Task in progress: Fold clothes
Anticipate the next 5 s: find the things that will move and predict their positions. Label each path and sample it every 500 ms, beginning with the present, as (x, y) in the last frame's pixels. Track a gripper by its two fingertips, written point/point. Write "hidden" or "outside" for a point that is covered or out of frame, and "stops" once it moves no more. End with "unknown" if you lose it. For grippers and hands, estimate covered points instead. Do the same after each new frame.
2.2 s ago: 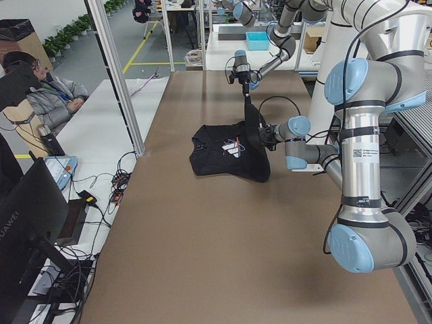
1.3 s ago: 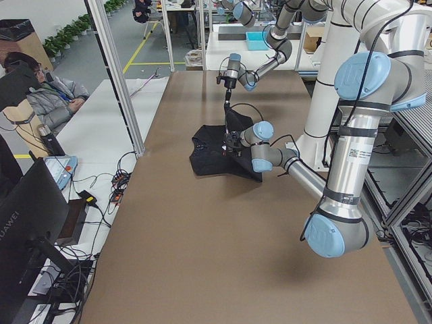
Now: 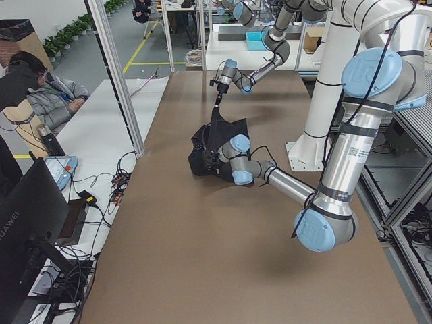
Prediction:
right gripper: (216, 107)/(217, 107) (213, 106)/(214, 106) (210, 105)/(211, 105) (207, 105)/(209, 105) (207, 105)/(209, 105) (206, 105)/(207, 105) (206, 105)/(207, 106) (207, 106)/(208, 108) (212, 109)/(214, 110) (223, 113)/(226, 113) (231, 117)/(234, 117)

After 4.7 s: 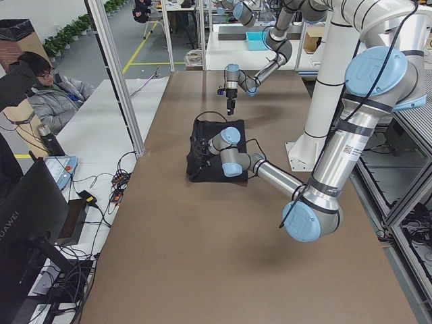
black T-shirt: (217, 151) (217, 151) (217, 151) (219, 150) (222, 149) (239, 147) (247, 147) stops
left gripper: (199, 170)/(204, 166) (199, 170)/(204, 166) (199, 171)/(204, 167) (199, 172)/(202, 168) (198, 173)/(198, 169) (200, 176)/(196, 172) (204, 177)/(198, 173) (208, 176)/(202, 173) (221, 180)/(215, 176) (237, 185)/(231, 182) (245, 188)/(239, 185)
right gripper: (228, 115)/(232, 115) (233, 118)/(235, 118) (237, 122)/(239, 122) (244, 121)/(245, 121) (252, 117)/(253, 117) (271, 117)/(273, 117) (274, 117)/(277, 116) (265, 117)/(268, 116) (255, 116)/(258, 116) (245, 116)/(247, 116) (240, 115)/(242, 116)

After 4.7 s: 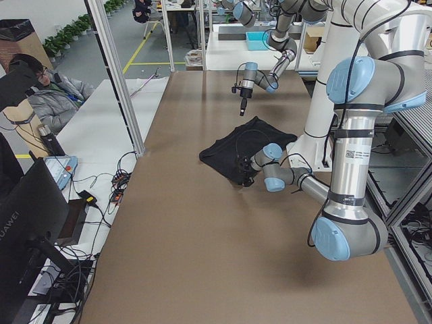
black T-shirt: (246, 149) (246, 149) (246, 149) (245, 149) (243, 149) (237, 154) (229, 156) (221, 156) (219, 156) stops
left gripper: (244, 187)/(238, 184) (246, 189)/(241, 186) (248, 191)/(243, 187) (244, 187)/(240, 184) (239, 182)/(236, 180) (216, 183)/(214, 182) (195, 174)/(193, 173) (175, 162)/(175, 160) (177, 166)/(177, 163) (182, 171)/(181, 167) (184, 174)/(184, 170)
right gripper: (240, 115)/(242, 116) (240, 115)/(242, 116) (240, 115)/(242, 116) (240, 115)/(242, 116) (240, 115)/(242, 116) (240, 115)/(242, 116) (240, 116)/(242, 116) (240, 116)/(242, 117) (239, 118)/(241, 119) (238, 120)/(240, 122) (242, 126)/(244, 128)

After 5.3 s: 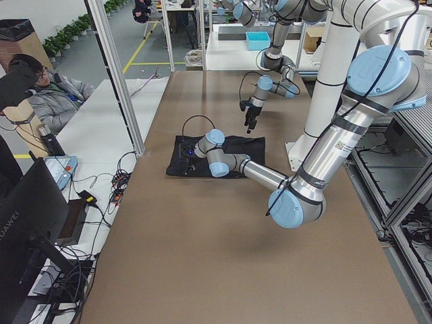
right gripper: (247, 132)/(249, 134) (250, 137)/(252, 141) (250, 139)/(252, 141) (250, 140)/(252, 141) (248, 138)/(249, 139) (243, 132)/(244, 134) (240, 134)/(241, 136) (237, 136)/(239, 139) (234, 137)/(236, 139) (233, 138)/(235, 139) (230, 136)/(231, 137)

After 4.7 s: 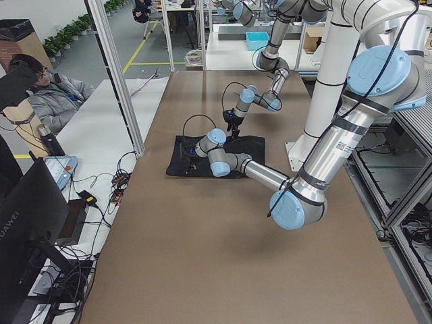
right gripper: (233, 138)/(234, 138) (227, 135)/(229, 137) (221, 133)/(223, 135) (215, 130)/(217, 133) (210, 133)/(212, 136) (206, 136)/(208, 139) (205, 136)/(207, 137) (204, 135)/(205, 136) stops

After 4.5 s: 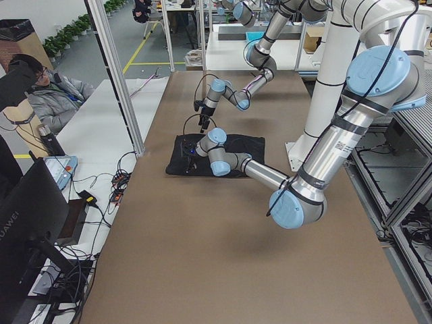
right gripper: (200, 132)/(203, 134) (202, 133)/(204, 135) (203, 134)/(205, 136) (204, 136)/(206, 137) (217, 133)/(219, 134) (231, 131)/(233, 132) (245, 133)/(248, 135) (249, 136)/(252, 138) (251, 139)/(253, 140) (252, 141)/(254, 142) (252, 144)/(253, 145)

